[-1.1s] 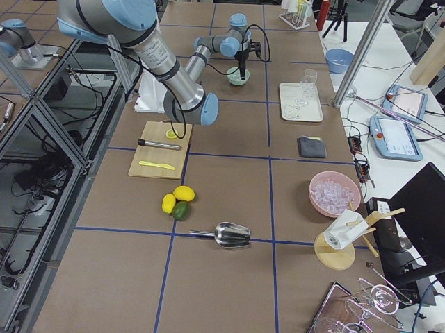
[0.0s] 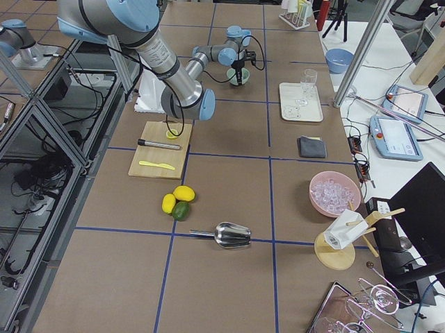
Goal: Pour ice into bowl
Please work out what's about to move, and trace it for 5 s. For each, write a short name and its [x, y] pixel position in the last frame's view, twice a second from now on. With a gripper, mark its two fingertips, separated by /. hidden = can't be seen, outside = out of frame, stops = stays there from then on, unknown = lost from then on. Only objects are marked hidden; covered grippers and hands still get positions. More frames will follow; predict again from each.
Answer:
light green bowl: [238, 76] [246, 87] [255, 98] [261, 112] [251, 143] [242, 173] [239, 177] stops
robot's right gripper: [240, 82]/[240, 85] [241, 79]/[242, 79] [254, 91]/[254, 91] [263, 123]/[263, 124] [255, 164]/[255, 165] [243, 185]/[244, 185] [244, 187]/[245, 192] [251, 187]/[255, 205] [254, 216]/[260, 239] [243, 227]/[246, 252] [242, 227]/[246, 252]

